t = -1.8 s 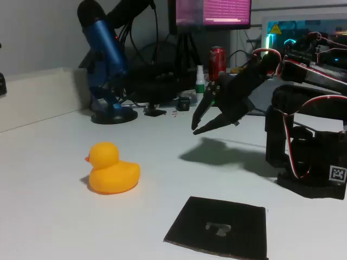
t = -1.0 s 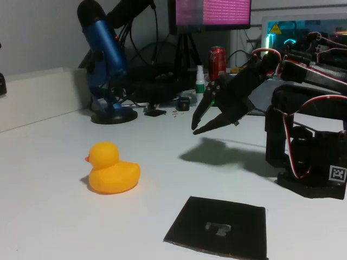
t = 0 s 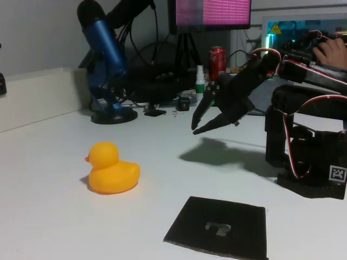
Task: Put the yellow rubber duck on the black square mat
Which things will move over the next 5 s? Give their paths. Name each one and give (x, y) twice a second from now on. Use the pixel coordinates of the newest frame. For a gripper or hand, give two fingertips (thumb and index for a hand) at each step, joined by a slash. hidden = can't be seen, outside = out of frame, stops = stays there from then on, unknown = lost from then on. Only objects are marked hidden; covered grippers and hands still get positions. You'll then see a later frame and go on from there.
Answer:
human hand on the left: outside (284, 46)/(282, 47) (269, 34)/(256, 36) (260, 32)/(249, 35) (250, 31)/(242, 33) (255, 35)/(248, 35) (262, 40)/(254, 38) (258, 45)/(249, 41) (254, 51)/(244, 45) (250, 52)/(242, 47) (264, 49)/(254, 48)
human hand on the right: (338, 40)/(327, 41) (324, 48)/(313, 47) (327, 26)/(317, 27) (327, 19)/(312, 26) (327, 12)/(308, 24) (325, 31)/(309, 36) (323, 54)/(309, 53) (321, 63)/(307, 64) (320, 66)/(307, 68) (321, 66)/(309, 69) (322, 66)/(310, 69)
gripper: (193, 132)/(193, 132) (185, 114)/(184, 114) (153, 85)/(153, 85) (126, 70)/(126, 70) (110, 58)/(110, 57) (116, 80)/(116, 80) (131, 103)/(131, 103) (132, 106)/(117, 101) (133, 124)/(106, 120) (112, 131)/(84, 127) (107, 157)/(78, 156)

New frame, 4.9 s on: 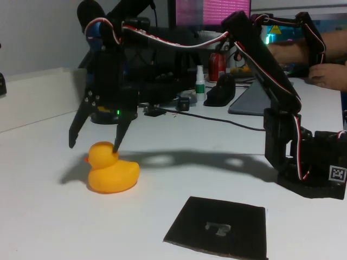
yellow rubber duck: (111, 170) (111, 169) (111, 169) (111, 169) (111, 169) (111, 169) (113, 169) (117, 168) (121, 168) (125, 161) (121, 128)
human hand on the left: (264, 50)/(254, 49) (264, 48)/(254, 47) (264, 48)/(255, 47) (263, 48)/(254, 47) (262, 49)/(251, 48) (257, 51)/(244, 52) (253, 53)/(237, 58) (252, 56)/(237, 62) (253, 54)/(242, 59) (264, 46)/(256, 47) (279, 30)/(272, 30)
gripper: (106, 154)/(76, 152) (120, 159)/(91, 160) (122, 158)/(93, 160) (123, 156)/(94, 158) (123, 154)/(95, 156) (125, 152)/(97, 153) (125, 152)/(98, 154) (128, 159)/(100, 161) (127, 159)/(108, 160) (127, 157)/(112, 158) (116, 117)/(100, 115)

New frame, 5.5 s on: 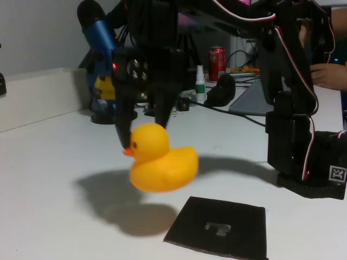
yellow rubber duck: (161, 160) (187, 166) (202, 140) (228, 132) (225, 154) (217, 179) (213, 182) (215, 188) (224, 200) (232, 210) (232, 210)
human hand on the left: (301, 28)/(295, 30) (306, 27)/(301, 30) (311, 23)/(305, 26) outside (293, 41)/(287, 44) outside outside outside outside outside (281, 51)/(274, 53)
human hand on the right: (322, 66)/(310, 68) (327, 44)/(317, 50) (330, 37)/(322, 45) (336, 41)/(328, 52) (336, 42)/(328, 53) (336, 42)/(328, 53) (336, 42)/(328, 53) (334, 40)/(327, 51) (335, 41)/(328, 52) (336, 43)/(329, 53) (335, 53)/(326, 59)
gripper: (151, 145)/(134, 148) (181, 164)/(166, 172) (177, 104)/(162, 102) (230, 122)/(219, 125) (213, 148)/(202, 151) (207, 167)/(196, 170) (202, 170)/(191, 173) (203, 178)/(191, 181) (218, 186)/(204, 193) (220, 187)/(202, 196) (202, 177)/(180, 183)

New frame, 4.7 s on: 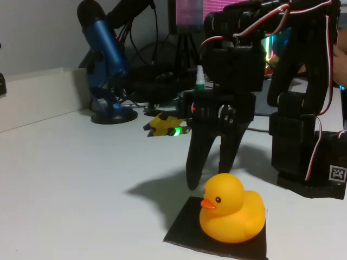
human hand on the left: outside (281, 51)/(274, 53) (278, 40)/(266, 32) (277, 54)/(270, 49) (280, 61)/(272, 61) outside outside outside outside outside outside
human hand on the right: (336, 43)/(329, 53) (334, 60)/(324, 62) (331, 66)/(316, 70) (330, 62)/(311, 61) (323, 60)/(306, 67) outside outside outside outside outside outside
gripper: (218, 186)/(200, 195) (186, 166)/(162, 169) (173, 99)/(153, 88) (181, 118)/(179, 116) (190, 127)/(189, 125) (192, 131)/(190, 129) (191, 132)/(189, 130) (192, 134)/(190, 132) stops

